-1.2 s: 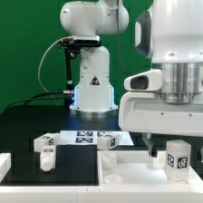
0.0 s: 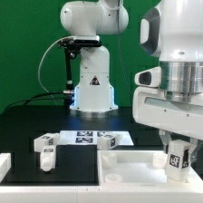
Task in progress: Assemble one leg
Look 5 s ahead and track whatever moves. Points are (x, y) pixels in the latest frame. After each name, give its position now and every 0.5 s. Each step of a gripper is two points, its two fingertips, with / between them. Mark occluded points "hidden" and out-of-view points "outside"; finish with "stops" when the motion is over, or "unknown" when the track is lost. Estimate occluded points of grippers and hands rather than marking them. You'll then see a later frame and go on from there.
gripper: (174, 154)/(187, 159) (176, 155)/(183, 160) (169, 153)/(201, 160) (161, 157)/(199, 157) (171, 157)/(188, 158) (170, 155)/(183, 160) (172, 154)/(176, 159) (165, 153)/(191, 163) (161, 155)/(199, 161) (166, 157)/(198, 160) (172, 157)/(186, 162)

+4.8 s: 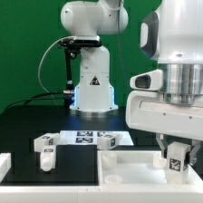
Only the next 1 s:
gripper: (171, 158)/(187, 161) (174, 157)/(182, 162) (178, 158)/(179, 163)

